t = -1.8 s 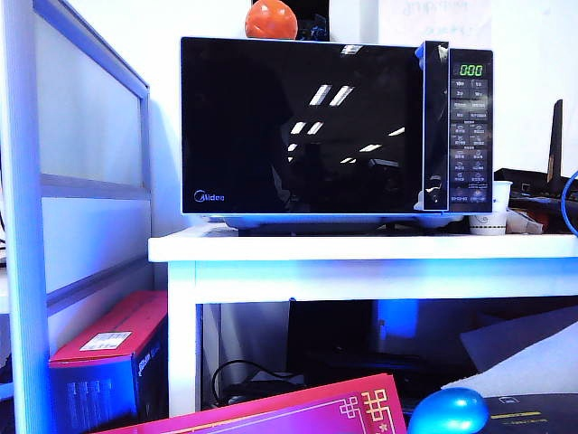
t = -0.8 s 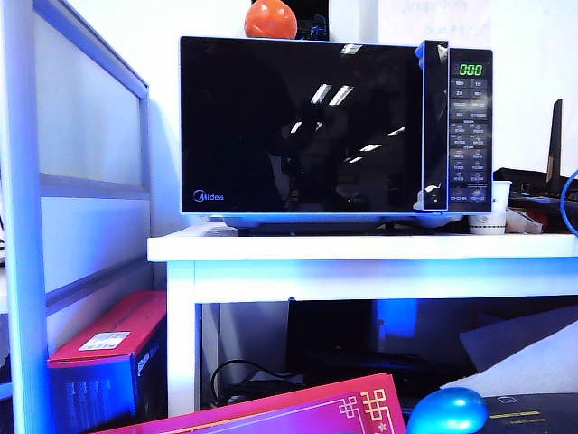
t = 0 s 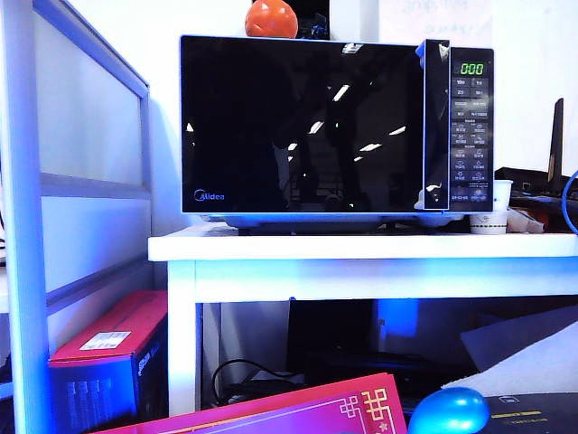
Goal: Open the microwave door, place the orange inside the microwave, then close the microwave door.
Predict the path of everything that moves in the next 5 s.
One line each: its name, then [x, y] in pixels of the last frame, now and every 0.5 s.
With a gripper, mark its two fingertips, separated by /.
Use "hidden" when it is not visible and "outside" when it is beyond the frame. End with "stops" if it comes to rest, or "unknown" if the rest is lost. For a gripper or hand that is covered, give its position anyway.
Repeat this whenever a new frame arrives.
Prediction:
orange: [271, 20] [271, 20] [271, 20] [271, 20] [271, 20] [276, 19] [281, 19] [287, 20] [292, 20] [295, 17] hidden
left gripper: outside outside outside outside [246, 15]/[285, 2] [259, 19]/[294, 8] [272, 21]/[303, 16] [282, 22]/[310, 19] [288, 22]/[315, 19] [290, 17]/[316, 13] outside

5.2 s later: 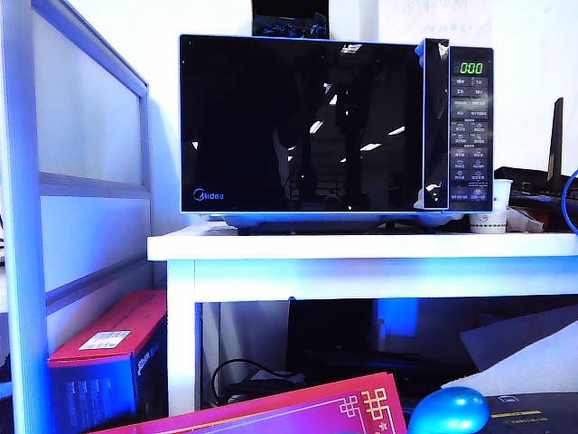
right gripper: outside outside outside outside outside outside [411, 43]/[464, 49] [408, 62]/[460, 65] [406, 75]/[458, 77] [417, 80]/[449, 79] [423, 78]/[455, 78]

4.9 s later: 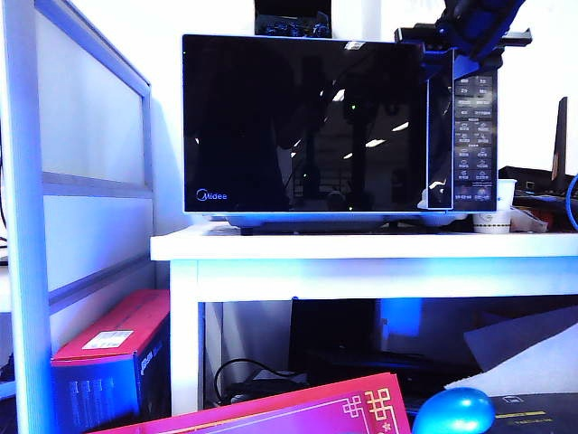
right gripper: [422, 80]/[453, 80] [426, 72]/[459, 70] [417, 48]/[462, 50] [412, 24]/[467, 29] [417, 7]/[473, 12] [413, 39]/[467, 43] [406, 49]/[458, 52] outside [410, 33]/[464, 40] [398, 43]/[453, 52] outside

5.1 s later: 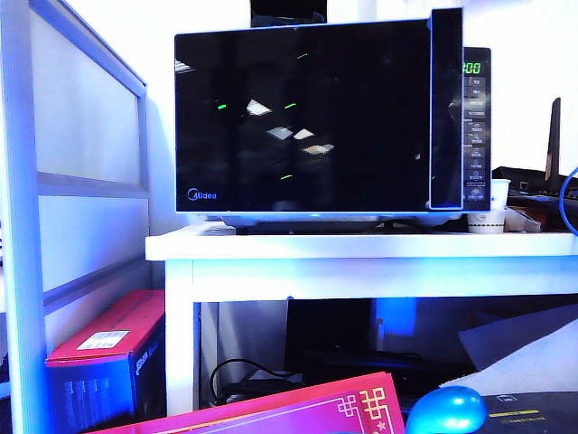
right gripper: outside outside [435, 47]/[461, 53] outside [447, 0]/[492, 11] [430, 25]/[457, 32] outside outside [437, 30]/[464, 37] outside outside

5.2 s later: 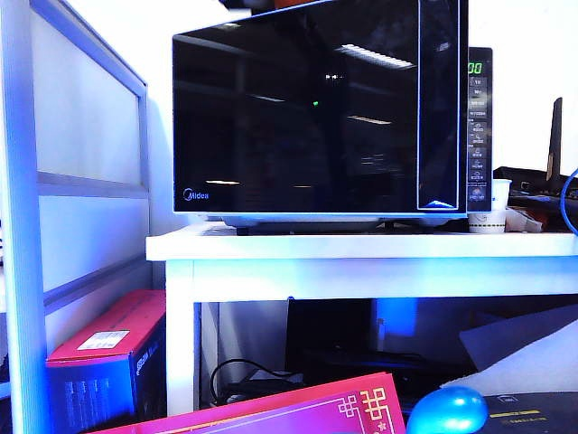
black microwave door: [325, 110] [311, 110] [292, 109] [270, 108] [272, 108] [283, 108] [291, 108] [294, 108] stops

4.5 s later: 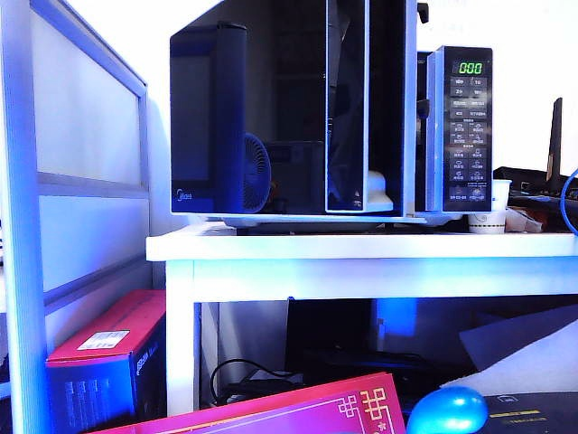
orange: hidden hidden hidden hidden hidden [388, 1] [376, 32] [364, 66] [356, 89] [332, 120] [331, 135]
black microwave door: [295, 108] [295, 108] [295, 108] [296, 108] [284, 108] [247, 108] [177, 109] [145, 109] [164, 109] [169, 109] [169, 109]
right gripper: outside outside outside outside outside [361, 3]/[397, 0] [350, 38]/[390, 35] [338, 75]/[381, 74] [329, 98]/[373, 98] [308, 123]/[349, 123] [310, 138]/[349, 138]

